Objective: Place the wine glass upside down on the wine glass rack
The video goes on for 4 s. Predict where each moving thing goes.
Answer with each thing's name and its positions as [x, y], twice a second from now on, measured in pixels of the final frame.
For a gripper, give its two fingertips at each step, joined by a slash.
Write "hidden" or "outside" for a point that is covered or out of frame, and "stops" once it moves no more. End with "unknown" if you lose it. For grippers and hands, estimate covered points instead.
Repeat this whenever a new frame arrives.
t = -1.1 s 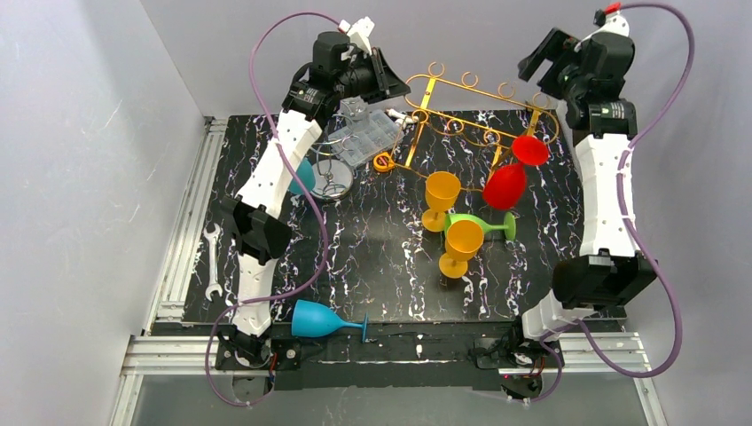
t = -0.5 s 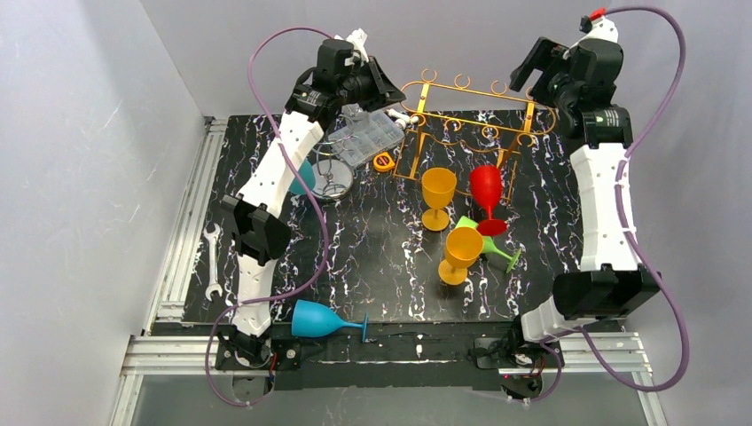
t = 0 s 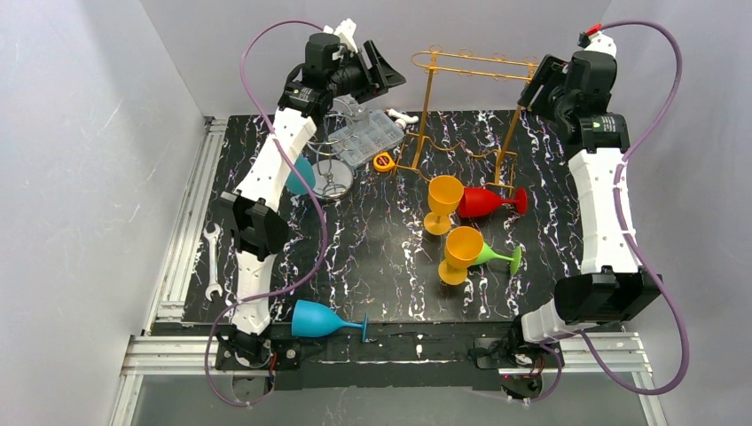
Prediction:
blue wine glass: [324, 320] [324, 320] [324, 320] [324, 320] [324, 320] [326, 324] [331, 336] [336, 319] [341, 214]
robot's left gripper: [390, 88]/[404, 80] [373, 100]/[388, 99] [292, 134]/[314, 156] [270, 187]/[294, 218] [248, 165]/[283, 183] [239, 168]/[276, 184] [232, 167]/[271, 185] [246, 164]/[283, 183] [286, 186]/[308, 210]
robot's right gripper: [525, 91]/[552, 103] [522, 99]/[549, 111] [507, 92]/[547, 106] [390, 191]/[424, 176] [349, 310]/[371, 278] [348, 335]/[370, 310] [363, 324]/[366, 321] [365, 276]/[367, 275] [397, 180]/[398, 179]

